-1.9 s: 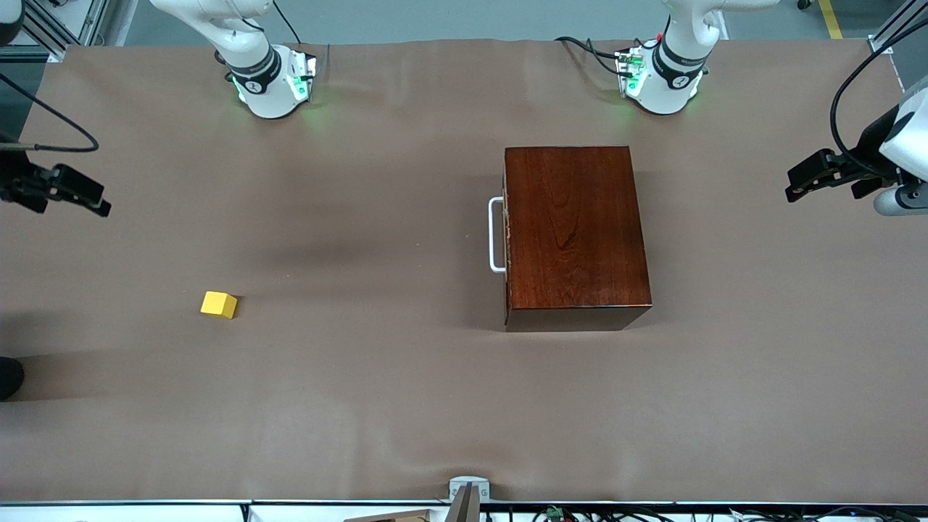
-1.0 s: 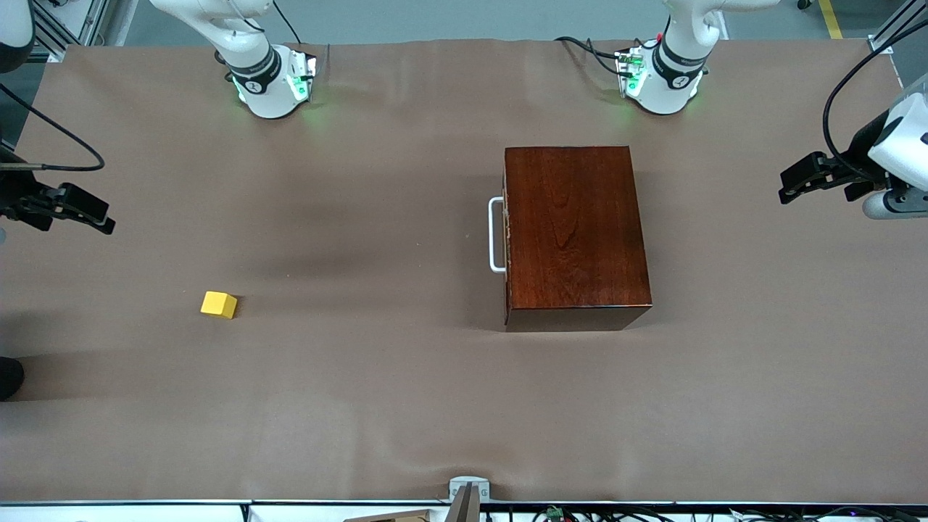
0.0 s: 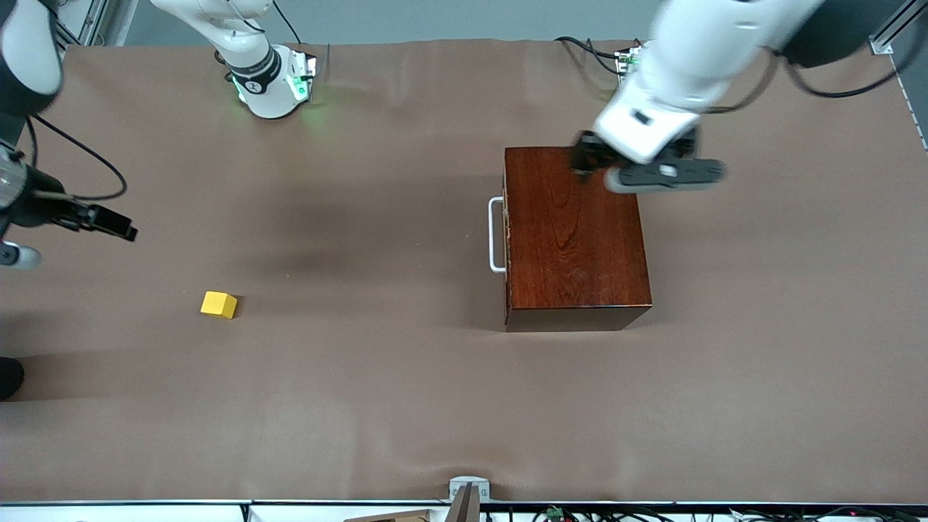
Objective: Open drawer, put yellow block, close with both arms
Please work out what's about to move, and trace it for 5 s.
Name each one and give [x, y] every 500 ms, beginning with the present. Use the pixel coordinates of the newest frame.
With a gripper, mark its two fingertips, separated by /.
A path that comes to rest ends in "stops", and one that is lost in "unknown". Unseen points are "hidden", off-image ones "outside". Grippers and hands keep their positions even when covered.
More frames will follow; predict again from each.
yellow block: [219, 304] [219, 304] [219, 304] [219, 304] [219, 304] [219, 304] [219, 305] [218, 307] [210, 320] [206, 331] [205, 335]
wooden drawer with white handle: [566, 236] [566, 236] [566, 236] [566, 236] [566, 236] [566, 236] [565, 236] [563, 236] [549, 236] [534, 236] [522, 236]
robot's left gripper: [588, 180]/[646, 178] [453, 175]/[504, 172] [439, 209]/[482, 205] [442, 223]/[483, 219] [449, 229]/[490, 226] [455, 229]/[495, 227] [456, 232]/[495, 230] [451, 235]/[490, 233] [434, 242]/[473, 238] [421, 241]/[461, 237] [410, 239]/[451, 235]
robot's right gripper: [81, 225]/[132, 235] [132, 259]/[175, 268] [147, 267]/[189, 275] [162, 280]/[202, 288] [172, 289]/[209, 297] [190, 302]/[226, 307] [201, 300]/[236, 305] [212, 302]/[232, 305] [199, 319]/[221, 318] [197, 329]/[221, 321] [184, 342]/[206, 325]

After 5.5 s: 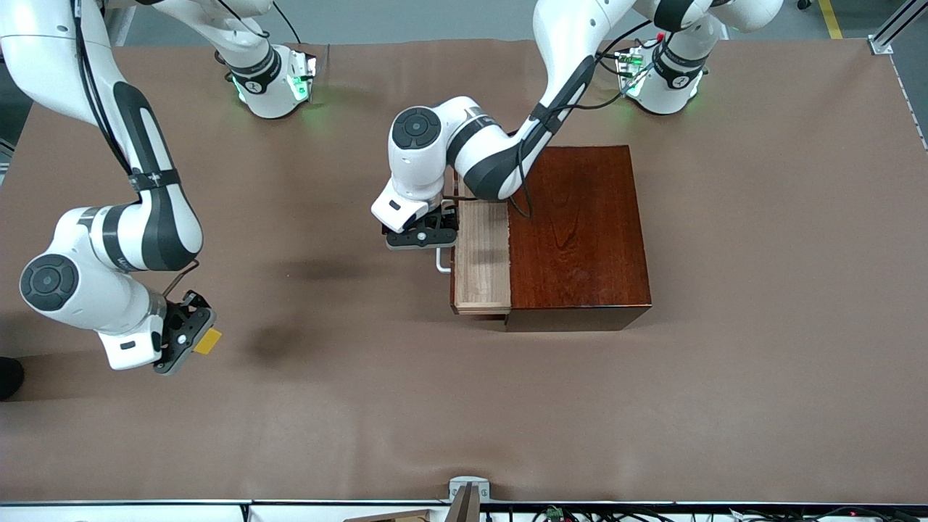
yellow block: [204, 338] [208, 332] [212, 326] [228, 317] [281, 303] [334, 289] [397, 263] [439, 247] [459, 245] [470, 246] [470, 249]
wooden drawer with white handle: [512, 236] [504, 236] [496, 236] stops
robot's left gripper: [399, 238]/[440, 235] [391, 236]/[432, 235] [367, 227]/[408, 229] [380, 240]/[423, 237] [500, 238]/[550, 221] [638, 239]/[690, 220] [750, 228]/[806, 218] [771, 219]/[831, 219] stops
robot's right gripper: [189, 346]/[206, 325] [201, 350]/[211, 325] [204, 348]/[210, 322] [208, 333]/[212, 306] [237, 324]/[239, 298] [310, 309]/[312, 282] [387, 273]/[390, 247] [433, 256]/[435, 231] [463, 254]/[461, 230] [466, 258]/[463, 234] [468, 260]/[465, 237]

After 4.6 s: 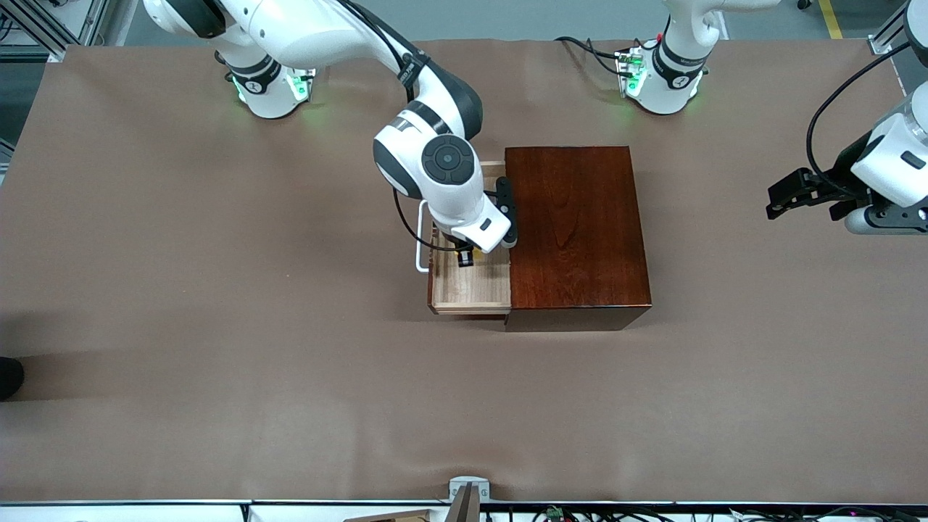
robot's left gripper: [772, 214]/[831, 215] [772, 215]/[831, 215] [776, 216]/[836, 217] [777, 216]/[837, 217] [774, 217]/[835, 219] [736, 209]/[798, 220] [585, 166]/[638, 196] [460, 159]/[484, 205] [412, 175]/[415, 217] [413, 207]/[411, 245] [424, 222]/[423, 259]
robot's right gripper: [466, 258]/[464, 235] [467, 261]/[464, 238] [470, 269]/[465, 234] [457, 260]/[454, 218] [357, 285]/[377, 239] [249, 275]/[291, 236] [118, 264]/[175, 234] [79, 216]/[139, 201] [71, 197]/[128, 192] [59, 193]/[116, 190] [60, 193]/[116, 195]

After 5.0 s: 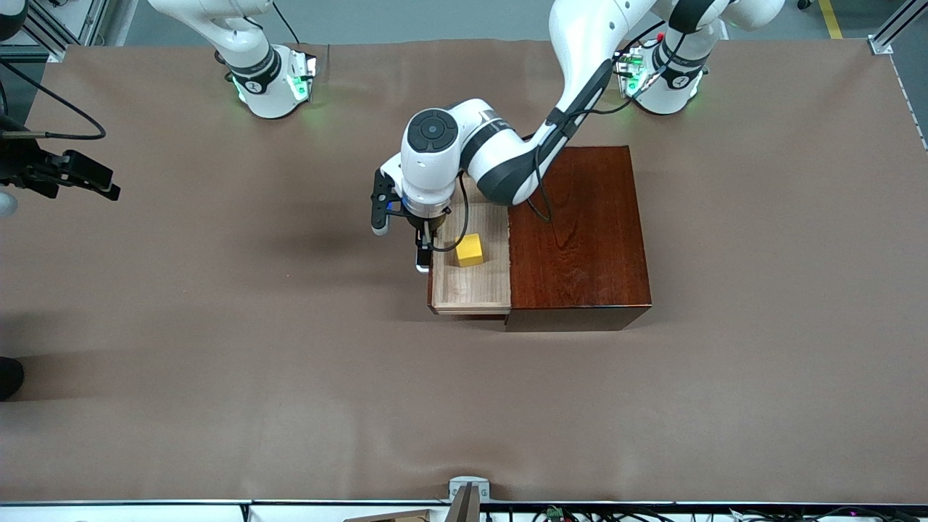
yellow block: [468, 249] [481, 249] [493, 249] hidden hidden hidden hidden hidden hidden hidden hidden
wooden drawer with white handle: [492, 236] [505, 236] [519, 236] [534, 236] [550, 236] [566, 236] stops
robot's left gripper: [424, 222]/[423, 259] [432, 223]/[432, 261] [449, 222]/[449, 261] [475, 221]/[475, 260] [496, 221]/[496, 260] [500, 221]/[502, 260] [481, 225]/[503, 258] [581, 224]/[636, 243] [717, 259]/[779, 260] [756, 237]/[819, 231] [788, 230]/[847, 224]

